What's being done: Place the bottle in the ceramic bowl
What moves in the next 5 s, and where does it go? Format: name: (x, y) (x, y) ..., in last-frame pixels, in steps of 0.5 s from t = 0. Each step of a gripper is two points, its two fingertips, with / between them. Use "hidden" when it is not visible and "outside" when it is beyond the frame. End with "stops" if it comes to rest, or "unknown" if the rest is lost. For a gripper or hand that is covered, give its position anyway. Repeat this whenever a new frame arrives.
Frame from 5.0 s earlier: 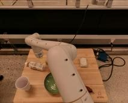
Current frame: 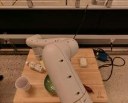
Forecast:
clear plastic bottle with white label: (36, 67) (36, 67) (36, 67) (36, 67) (36, 67) (36, 67) (35, 68) (33, 69) (32, 68) (33, 66) (36, 61)
robot's right gripper: (46, 71)/(42, 65) (46, 72)/(42, 65) (46, 72)/(42, 66) (43, 72)/(41, 64) (40, 72)/(41, 62) (40, 72)/(41, 62) (35, 77)/(36, 67) (35, 77)/(36, 68) (36, 73)/(37, 70) (38, 70)/(38, 69) (41, 63)/(41, 62)

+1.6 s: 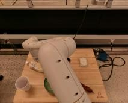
clear plastic bottle with white label: (36, 67) (36, 67) (36, 67) (35, 68) (32, 69) (32, 67) (34, 66) (36, 61) (37, 59) (39, 58) (41, 58)
robot's right gripper: (42, 72)/(41, 63) (40, 72)/(41, 62) (39, 72)/(40, 63) (35, 77)/(36, 67) (35, 76)/(36, 69) (36, 72)/(36, 71) (39, 68)/(39, 67) (41, 62)/(41, 61) (43, 61)/(43, 60) (45, 61)/(45, 60) (48, 61)/(48, 60)

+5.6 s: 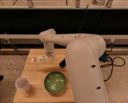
clear plastic bottle with white label: (44, 59) (46, 62) (46, 66) (48, 70) (49, 72) (51, 73) (52, 72) (53, 72) (54, 72) (55, 72) (56, 73)
robot's right gripper: (50, 63)/(50, 62) (51, 65)/(51, 64) (53, 70)/(53, 69) (54, 74)/(54, 73) (56, 77)/(56, 74) (57, 76)/(57, 74) (58, 77)/(58, 74) (59, 77)/(59, 74) (60, 77)/(60, 74) (60, 80)/(61, 72) (61, 80)/(61, 71)

